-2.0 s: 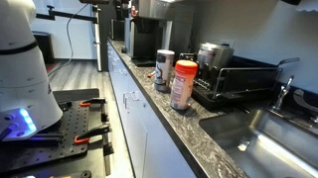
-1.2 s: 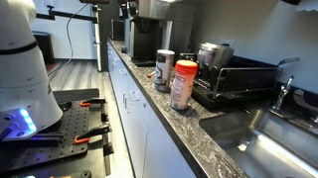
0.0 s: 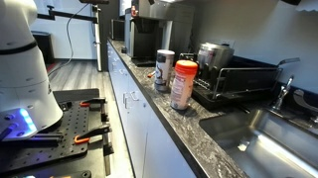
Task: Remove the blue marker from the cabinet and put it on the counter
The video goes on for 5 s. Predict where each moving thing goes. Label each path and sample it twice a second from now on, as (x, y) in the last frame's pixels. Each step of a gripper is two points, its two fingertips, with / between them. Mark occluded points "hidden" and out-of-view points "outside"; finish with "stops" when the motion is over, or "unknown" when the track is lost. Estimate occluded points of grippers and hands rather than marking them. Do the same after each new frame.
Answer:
gripper: outside/(153, 3) outside/(154, 3) outside outside outside outside outside outside outside stops

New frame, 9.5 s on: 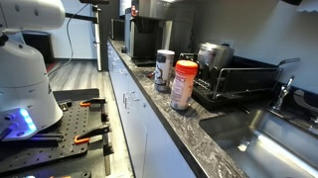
blue marker: hidden hidden hidden hidden hidden (162, 5) (158, 9) (151, 12) (146, 10) (141, 9) (141, 15)
gripper: outside outside outside outside outside outside (163, 6)/(161, 6) (152, 9)/(151, 8) (147, 4)/(146, 4) (147, 5)/(146, 5) (153, 13)/(152, 13)

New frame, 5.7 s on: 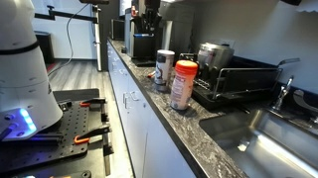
blue marker: (144, 35) (143, 43) (145, 49) (145, 52) (142, 58) (140, 62) (140, 67) (142, 69) (143, 70) (144, 72) (144, 73)
gripper: (151, 35)/(149, 35) (150, 42)/(148, 42) (151, 48)/(150, 47) (151, 51)/(149, 51) (148, 56)/(147, 56) (146, 61)/(145, 60) (146, 67)/(145, 66) (148, 67)/(148, 67) (150, 69)/(149, 69) (150, 70)/(149, 69) (152, 68)/(147, 65)

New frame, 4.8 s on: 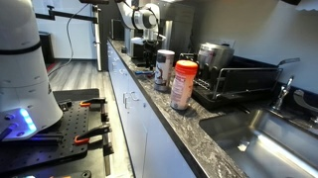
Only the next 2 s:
gripper: (152, 69)/(148, 68) (152, 62)/(145, 59) (147, 54)/(139, 51) (135, 44)/(128, 42) (122, 40)/(116, 38)

